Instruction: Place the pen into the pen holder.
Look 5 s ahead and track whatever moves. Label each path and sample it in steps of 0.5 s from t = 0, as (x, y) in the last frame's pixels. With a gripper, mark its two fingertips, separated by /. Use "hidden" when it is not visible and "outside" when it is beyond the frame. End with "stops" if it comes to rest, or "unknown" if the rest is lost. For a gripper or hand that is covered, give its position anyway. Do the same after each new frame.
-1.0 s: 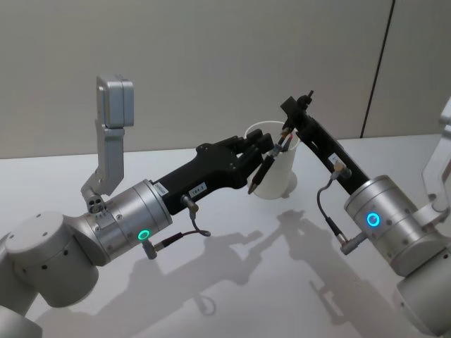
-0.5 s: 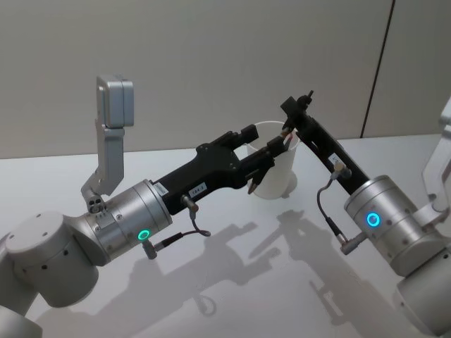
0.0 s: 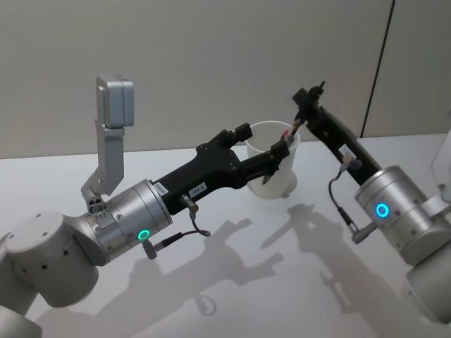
black pen: (294, 132) (312, 103) (309, 82) (303, 82) (296, 88) (289, 93) (277, 118) (270, 157) (268, 165) stops
right gripper: (299, 94)/(316, 91) (316, 66)/(333, 61) (310, 45)/(325, 39) (299, 46)/(313, 40) (289, 53)/(301, 47) (279, 60)/(289, 54) (268, 77)/(280, 72) (256, 88)/(283, 77) (253, 85)/(295, 70) (278, 61)/(323, 51) (292, 67)/(339, 57)

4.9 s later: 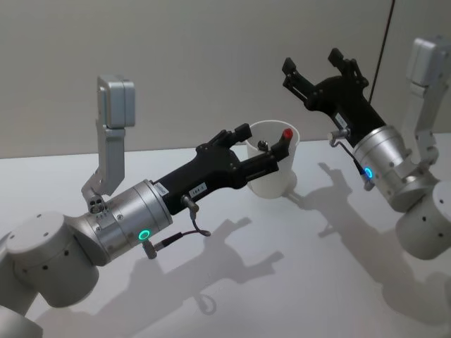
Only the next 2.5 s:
left gripper: (247, 129)/(285, 148) (229, 130)/(270, 150) (207, 125)/(253, 146) (187, 116)/(237, 140) stops
right gripper: (288, 61)/(335, 51) (309, 92)/(356, 81) (330, 126)/(379, 113) (347, 153)/(397, 139) stops

